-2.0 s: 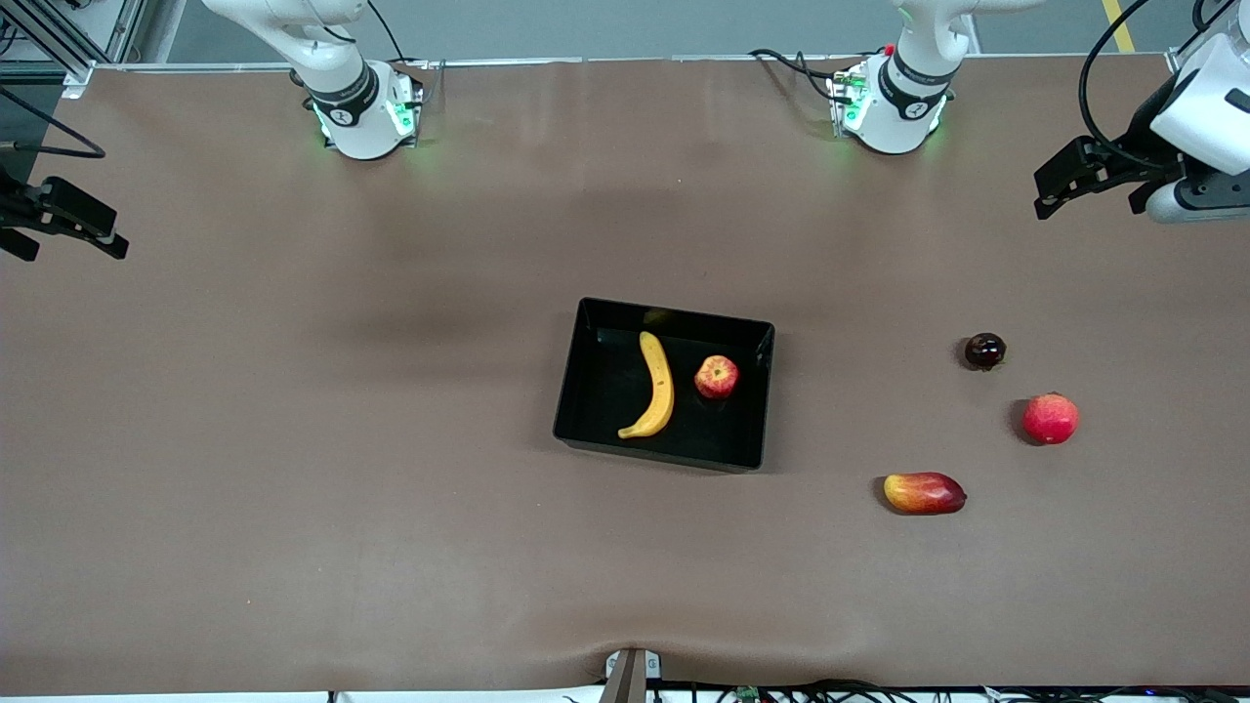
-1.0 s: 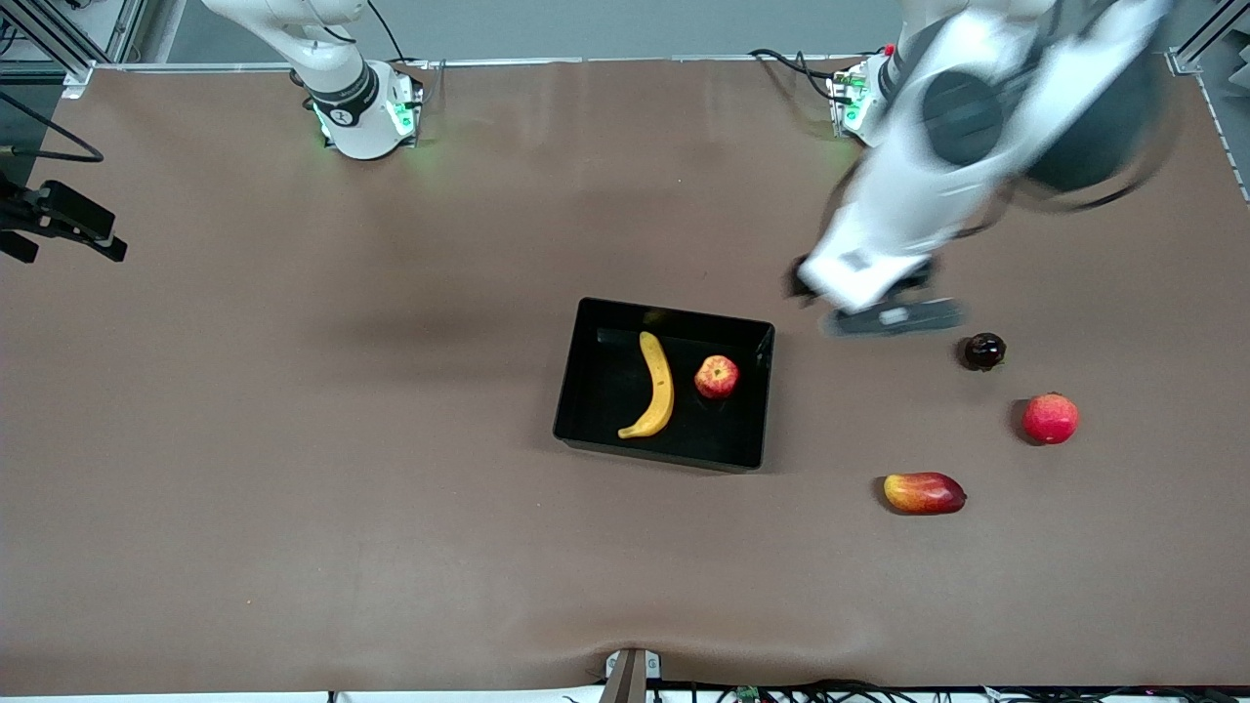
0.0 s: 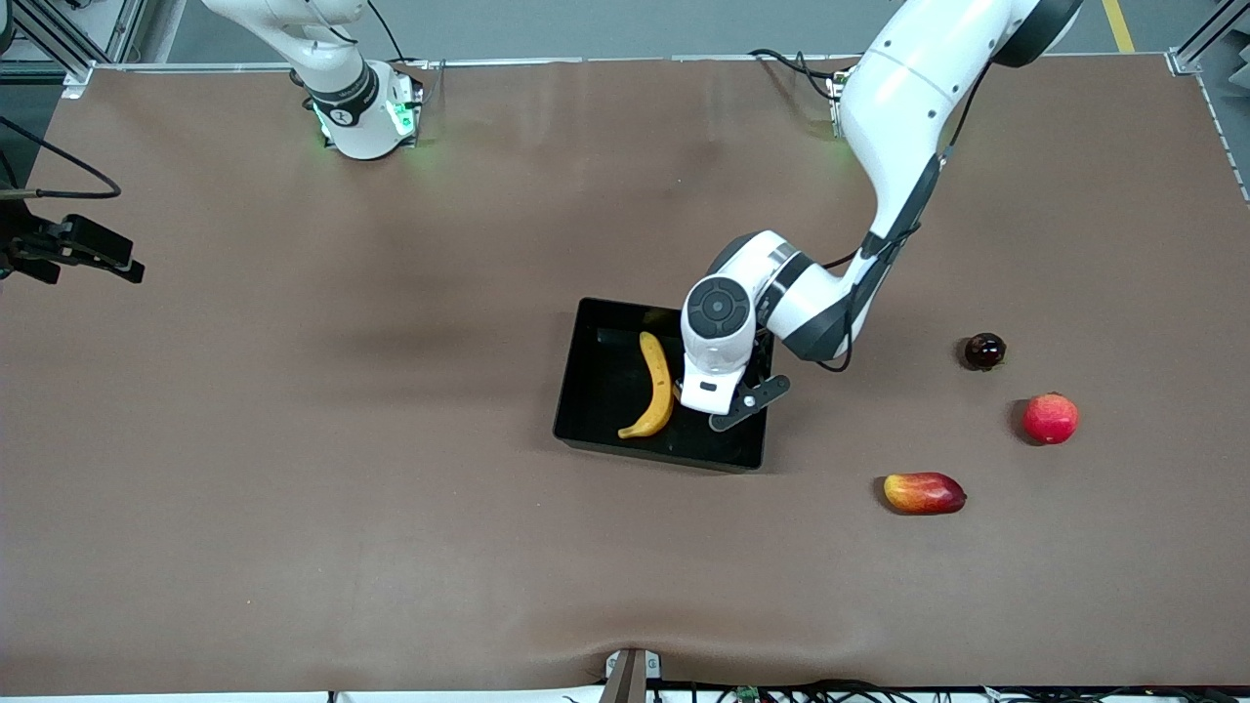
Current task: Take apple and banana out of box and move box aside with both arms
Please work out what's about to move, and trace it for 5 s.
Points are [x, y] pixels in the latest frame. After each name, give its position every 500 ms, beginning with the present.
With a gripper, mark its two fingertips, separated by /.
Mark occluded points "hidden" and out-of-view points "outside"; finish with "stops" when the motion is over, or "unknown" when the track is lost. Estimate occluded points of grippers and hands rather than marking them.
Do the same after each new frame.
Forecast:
red-yellow apple: hidden hidden hidden [935, 408] [967, 420] [988, 429] stops
robot's left gripper: [695, 394]/[740, 367] [697, 394]/[729, 373] [749, 403]/[788, 380] [904, 413]/[946, 395] [962, 433]/[1001, 416] [970, 445]/[1009, 426] [923, 426]/[979, 404] [739, 370]/[799, 364] [644, 385]/[697, 389] [632, 390]/[676, 396] [648, 409]/[668, 413]
robot's right gripper: [62, 276]/[140, 275] [65, 280]/[142, 279] [70, 283]/[146, 283] [69, 283]/[146, 283] [69, 283]/[146, 283] [69, 283]/[146, 283] [70, 283]/[146, 283] [65, 292]/[142, 292] [101, 347]/[170, 350] [81, 377]/[146, 385] [121, 377]/[178, 385]

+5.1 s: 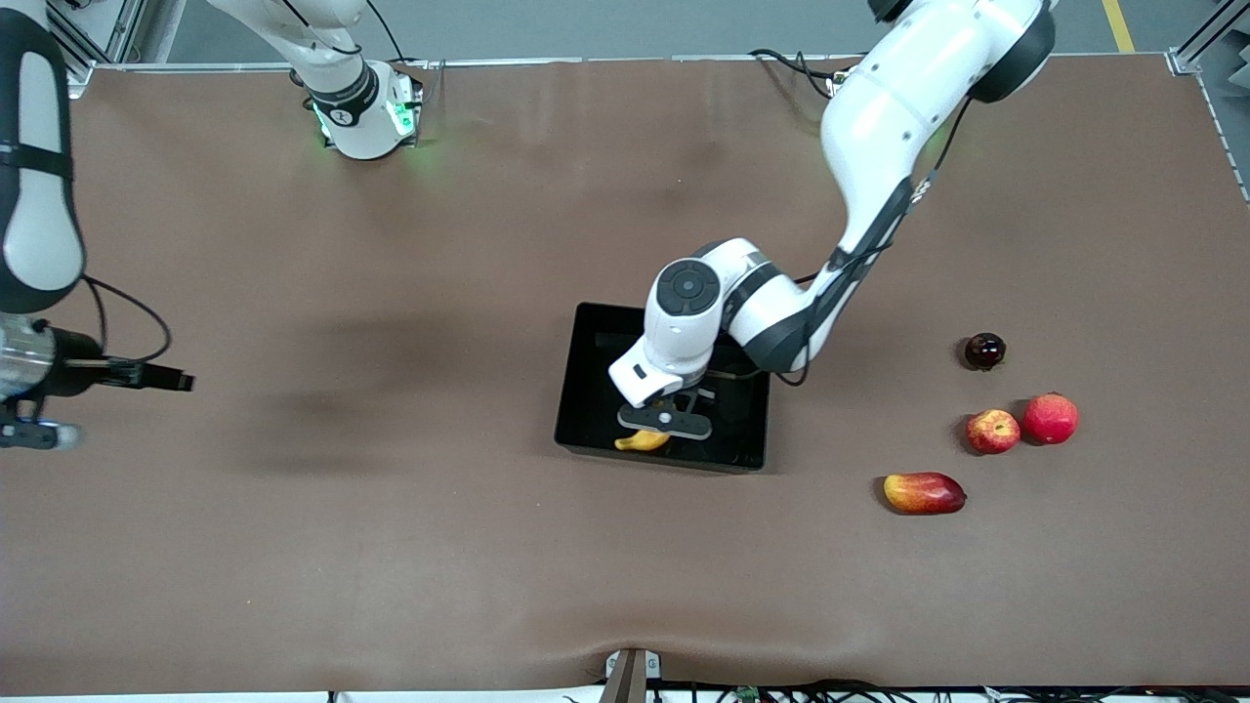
yellow banana: [658, 402] [756, 429] [939, 463] [989, 503] [1000, 523] stops
black box: [664, 387] [664, 387] [664, 387] [664, 387] [664, 387] [662, 403] [617, 418] [497, 403] [358, 389] [291, 383] [279, 375]
robot's left gripper: [654, 412]/[674, 415] [748, 434]/[772, 436] [943, 477]/[968, 485] [1020, 520]/[1045, 533] [995, 535]/[1017, 548] [1002, 534]/[1057, 560] [1065, 491]/[1142, 505] [1108, 393]/[1193, 388] [1107, 299]/[1201, 296] [1085, 258]/[1173, 254] [1071, 241]/[1160, 240]
robot's right gripper: [135, 377]/[191, 383] [269, 380]/[327, 388] [419, 387]/[471, 401] [509, 379]/[559, 394] [553, 381]/[580, 389] [562, 395]/[565, 396] [514, 400]/[518, 401] [384, 387]/[387, 388] [231, 380]/[234, 381] [176, 375]/[179, 375] [172, 374]/[175, 374]

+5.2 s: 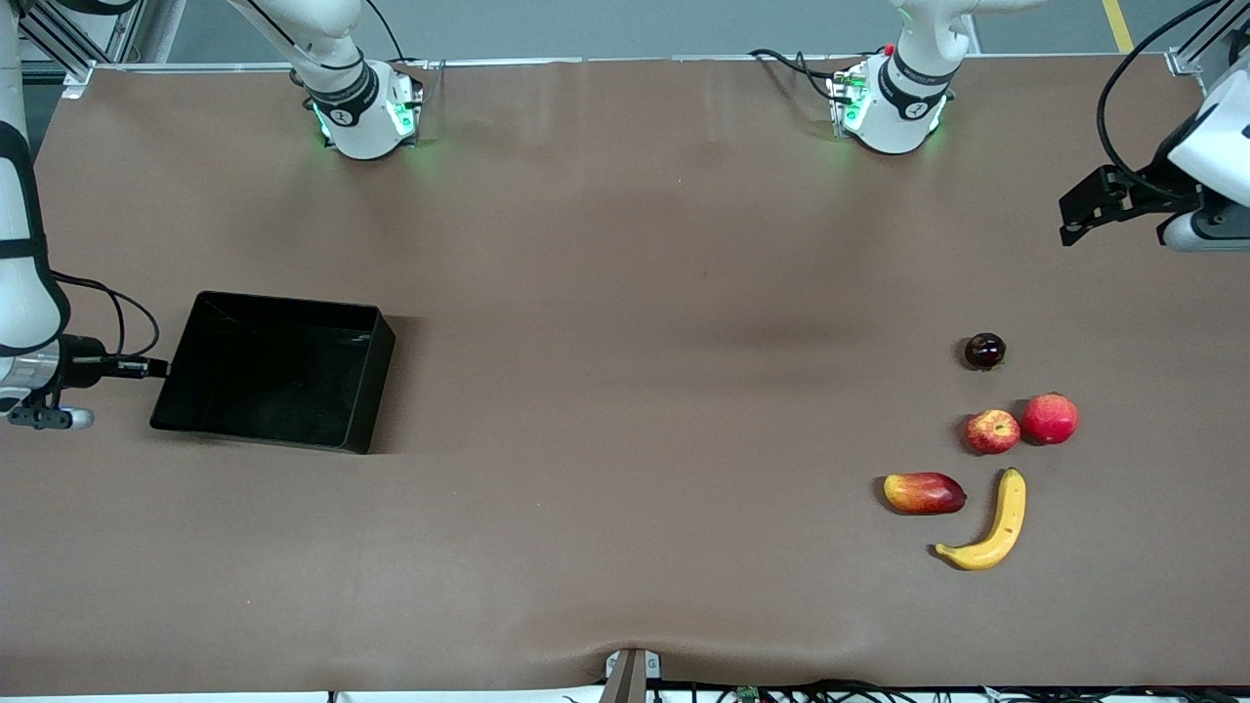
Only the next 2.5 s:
robot's left gripper: [1065, 241]/[1154, 240] [1058, 241]/[1146, 240] [1057, 249]/[1143, 248] [1058, 262]/[1146, 261] [1049, 278]/[1135, 278] [1038, 280]/[1125, 280]
robot's right gripper: [172, 371]/[179, 371] [146, 351]/[179, 349] [27, 369]/[85, 355] outside/[77, 353] [79, 325]/[163, 316] [46, 317]/[125, 304]

